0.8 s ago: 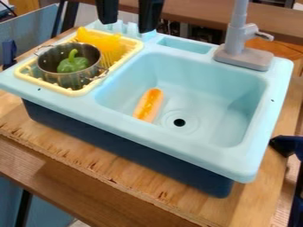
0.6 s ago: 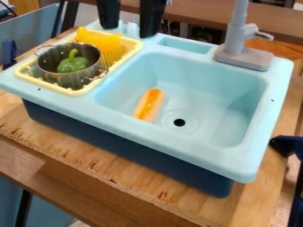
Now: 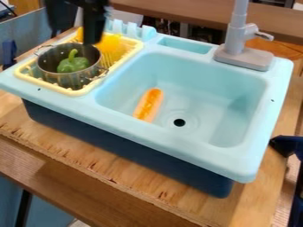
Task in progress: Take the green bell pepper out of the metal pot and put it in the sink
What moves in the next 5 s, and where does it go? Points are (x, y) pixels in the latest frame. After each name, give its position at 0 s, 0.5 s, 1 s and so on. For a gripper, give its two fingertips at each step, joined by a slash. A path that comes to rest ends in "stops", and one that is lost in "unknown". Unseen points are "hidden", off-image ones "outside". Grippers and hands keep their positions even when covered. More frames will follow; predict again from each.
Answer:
green bell pepper: (75, 73) (75, 73) (75, 73) (75, 73) (75, 73) (75, 73) (75, 73) (78, 49) (105, 20) (135, 28) (142, 46)
black robot gripper: (62, 30)/(92, 43) (50, 26)/(76, 42) (50, 33)/(75, 46) (50, 40)/(75, 51) (52, 47)/(76, 57) (55, 53)/(79, 63) (62, 57)/(74, 61) (68, 32)/(75, 34) (97, 3)/(104, 4) (127, 12)/(134, 13) (134, 28)/(141, 30)

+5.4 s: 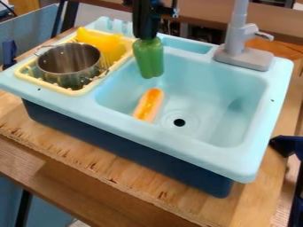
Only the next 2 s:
green bell pepper: (149, 55) (152, 67) (156, 74) (155, 74) (153, 74)
black robot gripper: (141, 37)/(147, 39) (146, 50)/(153, 52) (151, 57)/(158, 60) (132, 29)/(152, 34) (114, 0)/(146, 8)

